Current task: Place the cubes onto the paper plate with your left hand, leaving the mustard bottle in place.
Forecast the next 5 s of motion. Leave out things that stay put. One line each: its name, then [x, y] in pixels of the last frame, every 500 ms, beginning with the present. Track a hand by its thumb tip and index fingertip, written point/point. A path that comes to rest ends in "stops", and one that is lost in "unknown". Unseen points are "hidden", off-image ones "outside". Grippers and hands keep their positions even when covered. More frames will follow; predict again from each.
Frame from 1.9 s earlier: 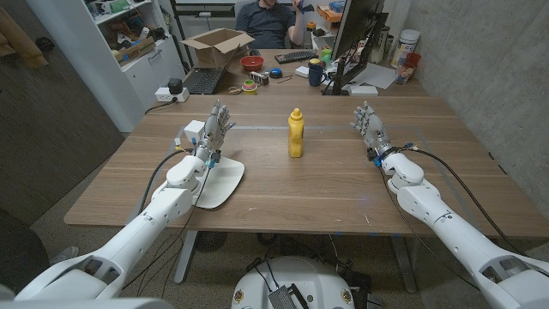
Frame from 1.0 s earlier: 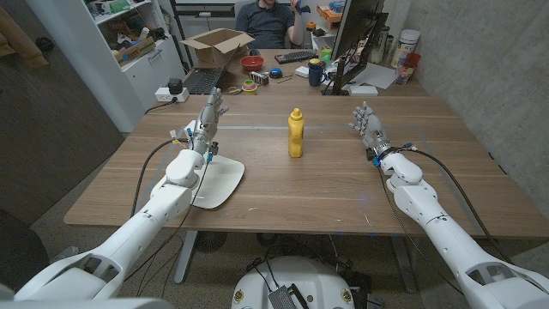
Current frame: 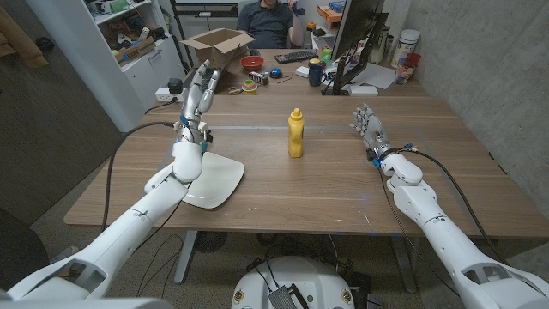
left robot hand: [217, 70]/[208, 61] [220, 66]/[207, 50] [220, 69]/[202, 44] [218, 69]/[194, 38] [213, 72]/[187, 39] [211, 78]/[188, 49] [214, 87]/[192, 60] [215, 95]/[196, 72] [214, 105]/[193, 83] [213, 112]/[194, 93] [214, 118]/[196, 100]

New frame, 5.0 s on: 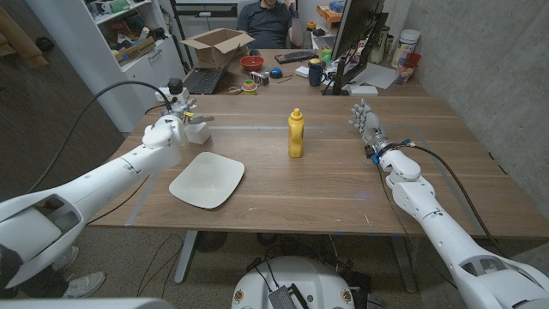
white cube: [197, 131] [197, 131] [197, 131] [197, 131] [196, 131] [194, 131] [191, 132] [191, 132] [189, 127] [187, 121] [186, 115]
left robot hand: [214, 118]/[196, 100] [215, 125]/[197, 107] [215, 131]/[200, 112] [212, 135]/[202, 116] [207, 135]/[203, 119] [202, 135]/[203, 120] [200, 136]/[200, 122] [199, 135]/[199, 122] [196, 130]/[197, 117] [195, 124]/[196, 111] [193, 117]/[195, 105]

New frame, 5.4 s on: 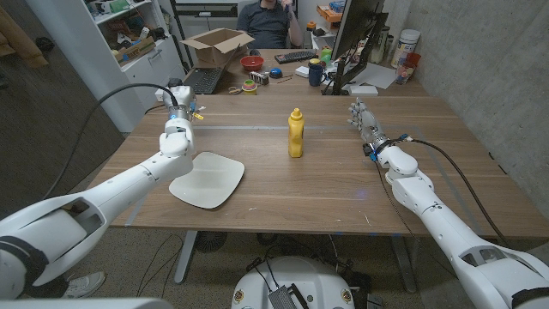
white cube: [185, 110] [190, 108] [198, 108] [206, 111] [213, 115] [218, 120] [223, 127] [227, 133] [225, 141] [220, 150] [216, 157]
left robot hand: [192, 112]/[195, 100] [200, 109]/[200, 98] [209, 108]/[207, 98] [216, 108]/[213, 100] [222, 112]/[219, 104] [227, 118]/[226, 109] [231, 124]/[231, 114] [234, 130]/[235, 121] [232, 139]/[235, 129] [227, 148]/[230, 137] [222, 156]/[227, 145]
right robot hand: [347, 120]/[358, 98] [348, 120]/[358, 98] [349, 120]/[358, 98] [351, 121]/[360, 98] [353, 122]/[363, 99] [355, 122]/[365, 100] [356, 123]/[366, 101] [358, 124]/[368, 103] [358, 126]/[369, 104] stops

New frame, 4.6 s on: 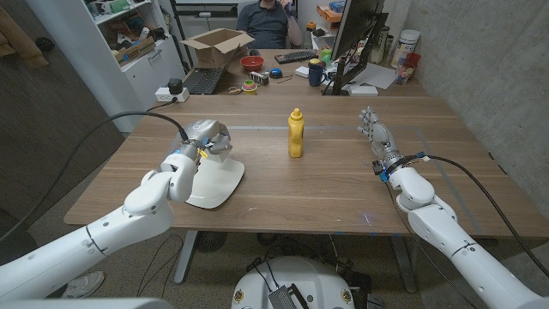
white cube: [219, 151] [216, 159] [212, 166] [208, 172] stops
left robot hand: [226, 149]/[229, 138] [221, 157]/[227, 147] [217, 165]/[225, 155] [213, 170]/[222, 161] [211, 172]/[220, 163] [212, 171]/[220, 162] [213, 170]/[221, 161] [217, 173]/[223, 164] [220, 175]/[226, 164] [222, 174]/[227, 158] [225, 167]/[230, 147]

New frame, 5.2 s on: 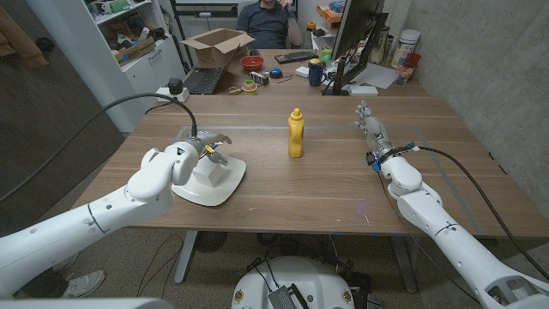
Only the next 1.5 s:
left robot hand: [226, 164]/[231, 142] [233, 160]/[233, 136] [235, 154]/[234, 130] [236, 149]/[234, 124]

